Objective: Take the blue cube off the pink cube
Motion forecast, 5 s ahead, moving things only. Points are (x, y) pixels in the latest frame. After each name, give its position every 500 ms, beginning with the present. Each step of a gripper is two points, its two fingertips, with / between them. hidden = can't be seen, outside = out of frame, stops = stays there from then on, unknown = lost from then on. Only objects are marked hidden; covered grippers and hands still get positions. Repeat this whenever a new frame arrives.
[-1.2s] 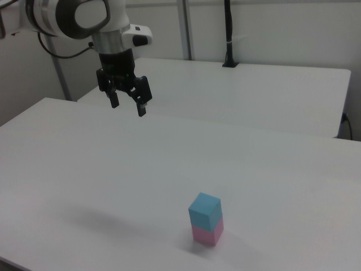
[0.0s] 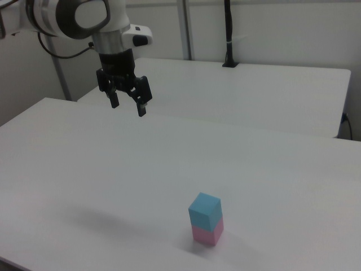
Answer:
blue cube: (205, 212) (205, 212) (205, 212) (205, 212) (205, 212) (205, 212) (213, 207) (226, 198) (254, 222) (270, 240) (272, 242)
gripper: (142, 115)/(118, 108) (151, 117)/(124, 111) (177, 145)/(144, 142) (207, 180)/(175, 175) (219, 203)/(190, 195) (222, 209)/(194, 200) (218, 213)/(200, 208) (230, 194)/(211, 191) (273, 225)/(251, 221) (282, 242)/(260, 237) (293, 240)/(257, 231)

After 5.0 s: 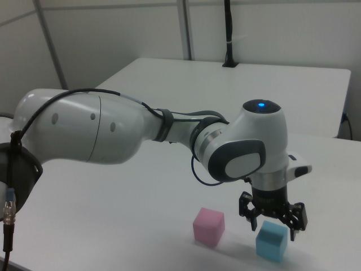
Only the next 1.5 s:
gripper: (293, 240)/(257, 231) (279, 206)/(244, 194) (201, 146)/(178, 130) (160, 115)/(139, 102)

